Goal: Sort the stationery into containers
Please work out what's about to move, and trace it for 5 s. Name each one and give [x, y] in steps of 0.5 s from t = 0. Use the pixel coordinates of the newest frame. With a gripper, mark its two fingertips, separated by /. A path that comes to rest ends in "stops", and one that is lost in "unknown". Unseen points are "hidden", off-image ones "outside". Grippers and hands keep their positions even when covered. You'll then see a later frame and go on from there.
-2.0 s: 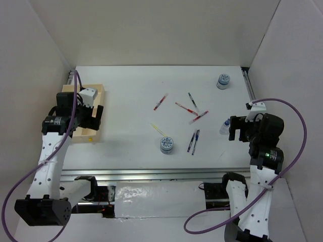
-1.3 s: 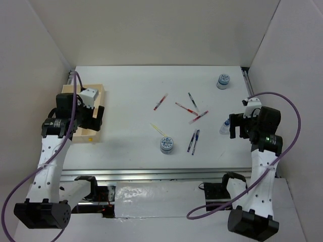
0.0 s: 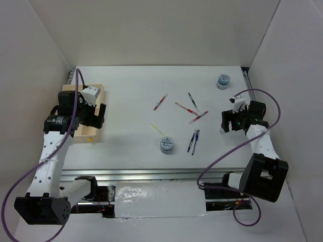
clear spray bottle with blue cap: [225, 127] [225, 128] [220, 125] [195, 110] [174, 112] [178, 93] [167, 100] [163, 98] [160, 99] [155, 101] [133, 89]
left gripper: [100, 128]/[103, 112] [99, 127]/[103, 111] [103, 126]/[107, 111] [119, 124]/[132, 115] [140, 129]/[155, 124] [150, 104]/[153, 100] [152, 103]/[154, 90] [154, 103]/[154, 91] [155, 101]/[154, 89] [153, 98]/[155, 88] [129, 85]/[134, 78]
right gripper: [225, 132]/[235, 130] [224, 128]/[230, 129] [219, 124]/[225, 126] [193, 105]/[203, 112] [174, 106]/[183, 111] [177, 92]/[188, 100] [162, 104]/[168, 95] [158, 102]/[165, 95] [154, 103]/[161, 96] [148, 104]/[156, 97] [156, 114]/[165, 101]

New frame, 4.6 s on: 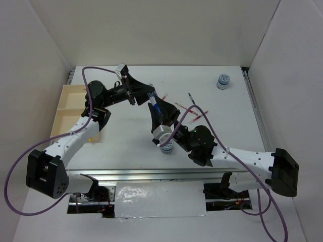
clear spray bottle with blue cap: [154, 99] [128, 87] [103, 80] [90, 111] [88, 115] [89, 118] [89, 119] [90, 124] stops
left gripper: [152, 97]/[155, 89] [124, 83]/[129, 76] [98, 74]/[104, 69] [87, 103]/[95, 104] [84, 106]/[93, 108] [85, 110]/[94, 111] [85, 111]/[94, 113] [85, 114]/[95, 115] [92, 108]/[102, 108] [134, 123]/[144, 116] [160, 149]/[174, 141]
right gripper: [148, 103]/[156, 97] [157, 116]/[167, 102] [168, 126]/[180, 109] [185, 118]/[195, 131] [186, 116]/[196, 128] [188, 106]/[198, 119] [188, 110]/[198, 123] [188, 111]/[198, 123] [189, 112]/[199, 123] [197, 114]/[205, 123] [206, 119]/[214, 124]

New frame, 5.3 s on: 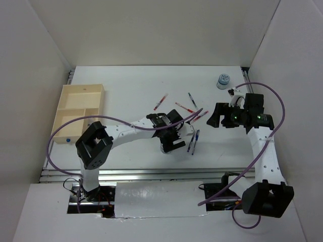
round jar with blue patterned lid: [167, 145] [167, 145] [170, 139] [111, 101] [66, 112] [61, 123] [65, 128] stops
left gripper: [166, 152]/[175, 143] [165, 153]/[174, 144] [167, 145]/[176, 138] [105, 102]/[116, 101] [59, 111]/[73, 111] [54, 120]/[68, 122] [57, 125]/[71, 127] [56, 124]/[70, 125] [62, 115]/[76, 116] [81, 107]/[91, 105] [95, 109]/[101, 103]
right gripper: [207, 123]/[216, 127] [207, 124]/[216, 129] [206, 125]/[216, 130] [204, 126]/[214, 130] [201, 127]/[210, 131] [201, 127]/[211, 131] [202, 127]/[211, 131] [202, 127]/[211, 131] [202, 128]/[210, 132] [181, 123]/[190, 134] [158, 122]/[168, 138]

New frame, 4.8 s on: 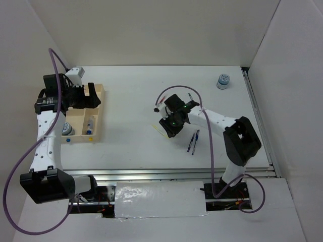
yellow highlighter pen: [161, 132] [161, 132] [160, 135] [156, 139] [155, 142] hidden hidden [82, 78] [84, 87] [84, 97] [83, 98]
left gripper: [94, 108]/[100, 102] [96, 110]/[102, 104] [95, 122]/[105, 113] [124, 133]/[131, 123] [144, 141]/[150, 135] [146, 141]/[152, 136] [131, 129]/[135, 125] [83, 94]/[87, 91] [77, 94]/[81, 91] [75, 99]/[87, 93] [82, 82]/[90, 76]
right gripper: [160, 122]/[170, 138] [155, 124]/[165, 138] [159, 133]/[164, 139] [159, 140]/[162, 142] [158, 144]/[160, 145] [160, 138]/[162, 139] [174, 115]/[178, 116] [184, 113]/[190, 115] [185, 118]/[191, 120] [186, 119]/[193, 122] [188, 119]/[196, 121]

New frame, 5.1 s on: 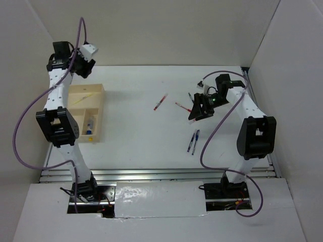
orange-red pen: [160, 102] [160, 102] [161, 102] [162, 104] [136, 87] [92, 82] [83, 94] [86, 98] hidden [86, 100] [86, 100]
left gripper: [84, 78]/[91, 72] [139, 96]/[144, 96] [154, 102]/[161, 104] [157, 105]/[161, 106] [127, 93]/[131, 92] [79, 89]/[84, 86] [71, 97]/[77, 96] [77, 100]/[86, 97] [102, 93]/[111, 86] [152, 116]/[161, 109] [190, 146]/[199, 137]
right gripper: [189, 119]/[196, 120] [196, 119]/[205, 122] [199, 120]/[207, 123] [199, 120]/[207, 123] [198, 121]/[206, 123] [195, 123]/[204, 124] [193, 125]/[201, 125] [192, 126]/[201, 126] [196, 126]/[205, 127] [209, 127]/[218, 131] [217, 128]/[226, 133]

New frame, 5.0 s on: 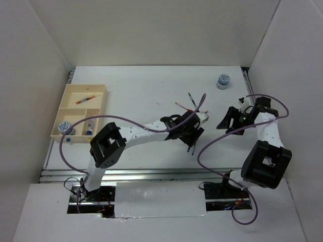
dark purple pen: [192, 141] [191, 141] [183, 136] [119, 84] [87, 91] [89, 98] [91, 104] stops
blue pen: [196, 142] [196, 142] [196, 142] [196, 142] [196, 142] [196, 142] [196, 142] [196, 142] [194, 141] [189, 138] [174, 129]
left gripper: [190, 146]/[199, 137] [190, 144]/[196, 139] [183, 138]/[186, 139] [114, 92]/[117, 90] [80, 94]/[86, 92] [83, 100]/[90, 98] [103, 106]/[113, 100] [168, 129]/[176, 121] [190, 149]/[198, 140] [186, 144]/[192, 140] [171, 133]/[175, 134]
right gripper: [217, 128]/[226, 133] [218, 127]/[227, 132] [218, 128]/[227, 132] [202, 132]/[211, 134] [196, 132]/[205, 132] [196, 132]/[205, 133] [200, 131]/[209, 132] [214, 125]/[224, 130] [220, 123]/[229, 128] [219, 122]/[228, 128] [217, 122]/[225, 128]

